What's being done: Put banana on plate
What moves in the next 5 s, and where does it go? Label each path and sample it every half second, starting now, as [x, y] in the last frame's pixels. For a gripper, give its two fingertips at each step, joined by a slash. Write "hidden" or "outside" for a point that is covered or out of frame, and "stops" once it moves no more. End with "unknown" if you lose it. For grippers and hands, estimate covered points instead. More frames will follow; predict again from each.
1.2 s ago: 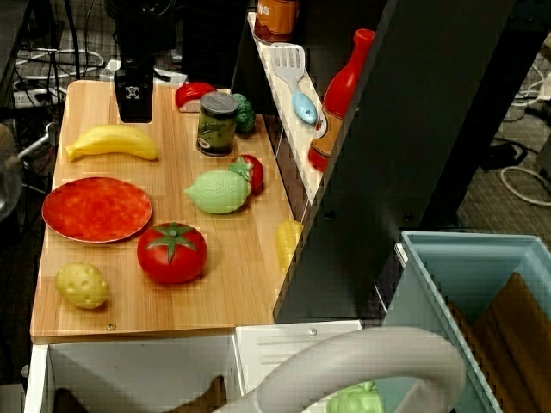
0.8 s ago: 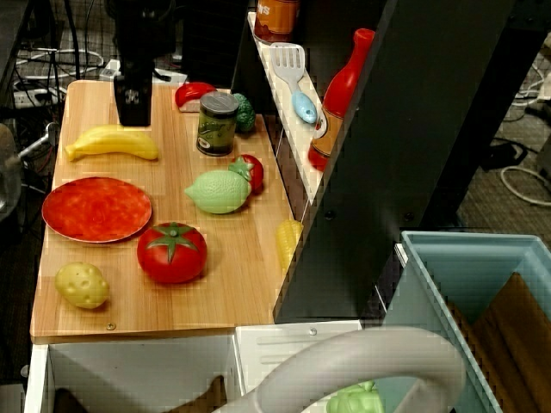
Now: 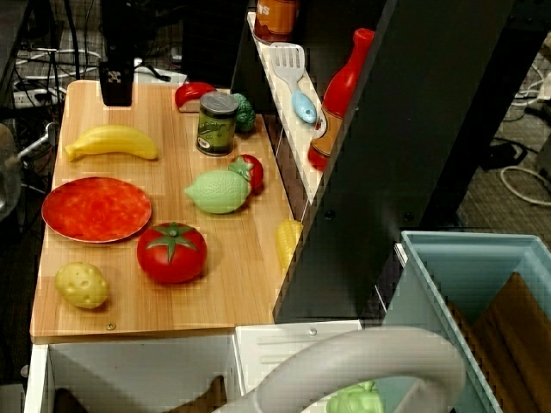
yellow banana: [113, 142] [113, 142] [113, 142] [113, 142] [113, 142] [113, 142] [114, 139] [114, 138] [121, 125] [99, 123] [51, 155]
black gripper: [118, 104]/[122, 74] [113, 100]/[118, 70] [114, 116]/[120, 85] [127, 139]/[130, 107] [127, 145]/[129, 113] [123, 147]/[125, 114] [120, 145]/[121, 114] [119, 151]/[120, 125] [128, 139]/[129, 118] [107, 136]/[110, 115] [55, 171]/[61, 147]

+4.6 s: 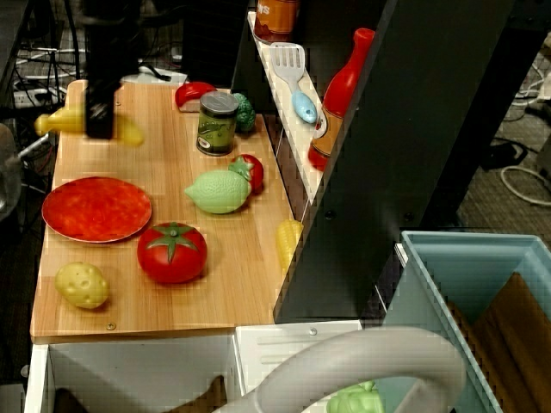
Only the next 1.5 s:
yellow banana: [90, 124] [42, 163] [58, 194] [76, 216]
black gripper: [99, 137]/[102, 116] [44, 179]/[50, 154] [62, 211]/[68, 184] [79, 230]/[84, 204]

